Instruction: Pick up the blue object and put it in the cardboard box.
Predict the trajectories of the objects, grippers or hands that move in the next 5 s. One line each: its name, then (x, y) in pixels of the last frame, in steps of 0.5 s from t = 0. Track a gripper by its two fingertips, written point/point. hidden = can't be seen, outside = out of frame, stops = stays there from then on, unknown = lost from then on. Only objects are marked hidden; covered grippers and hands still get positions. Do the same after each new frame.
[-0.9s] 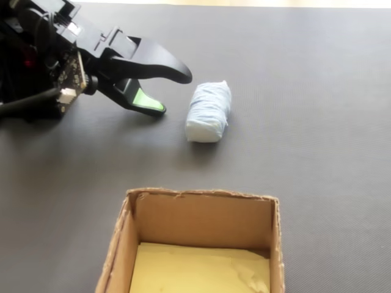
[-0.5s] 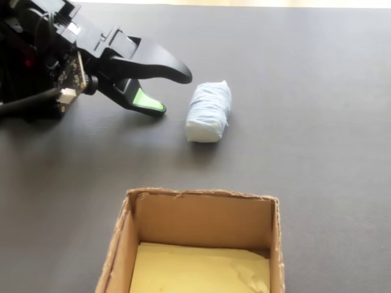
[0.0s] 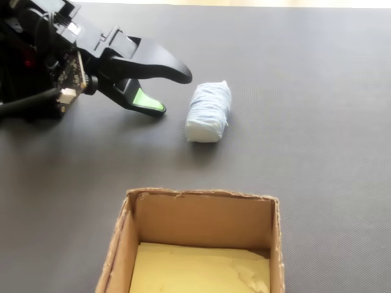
light blue yarn-wrapped block: (208, 112) (208, 112) (208, 112) (208, 112) (208, 112) (208, 112) (208, 112) (208, 112) (208, 112) (220, 116) (216, 80)
black gripper with green pad: (189, 79)/(164, 111) (189, 79)/(164, 111) (189, 79)/(164, 111) (189, 79)/(164, 111) (189, 81)/(165, 111) (196, 75)/(172, 104) (210, 62)/(181, 92) (220, 92)/(176, 109) (238, 107)/(192, 120) (240, 110)/(206, 123) (231, 70)/(198, 92)

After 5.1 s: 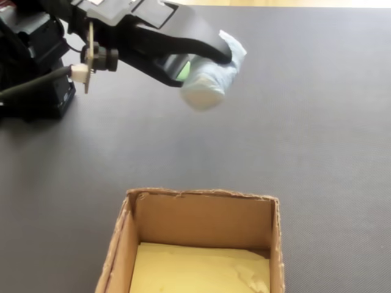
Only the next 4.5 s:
light blue yarn-wrapped block: (214, 71) (224, 129) (177, 193) (175, 237) (182, 269) stops
black gripper with green pad: (229, 60)/(195, 84) (239, 121)/(211, 146) (194, 192)/(179, 200) (196, 167)/(186, 185) (210, 116)/(199, 149) (219, 58)/(200, 98) (203, 66)/(178, 101) (192, 79)/(166, 110) stops

